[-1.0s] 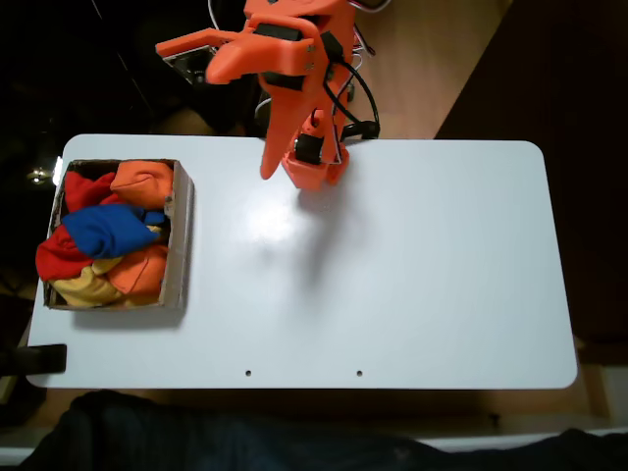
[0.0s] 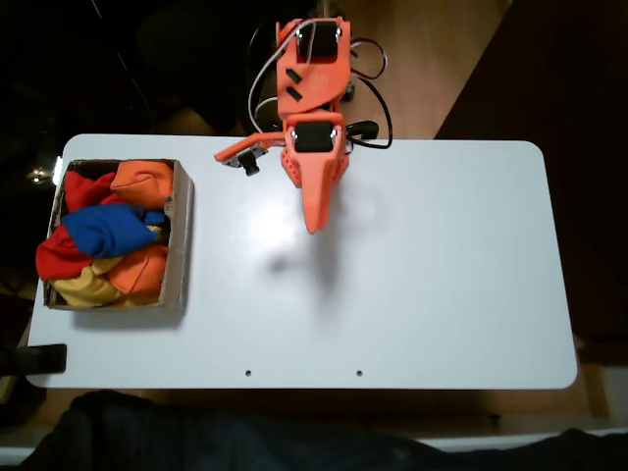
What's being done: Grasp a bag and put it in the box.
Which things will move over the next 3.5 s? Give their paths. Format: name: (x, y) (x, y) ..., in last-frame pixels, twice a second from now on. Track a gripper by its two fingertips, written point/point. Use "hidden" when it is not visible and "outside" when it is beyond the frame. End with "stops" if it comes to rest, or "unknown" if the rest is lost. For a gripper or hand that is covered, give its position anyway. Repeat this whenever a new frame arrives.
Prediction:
gripper: (320, 233)/(312, 238) (318, 245)/(317, 245) (314, 250)/(314, 250) (312, 245)/(312, 245) (309, 237)/(309, 237) stops

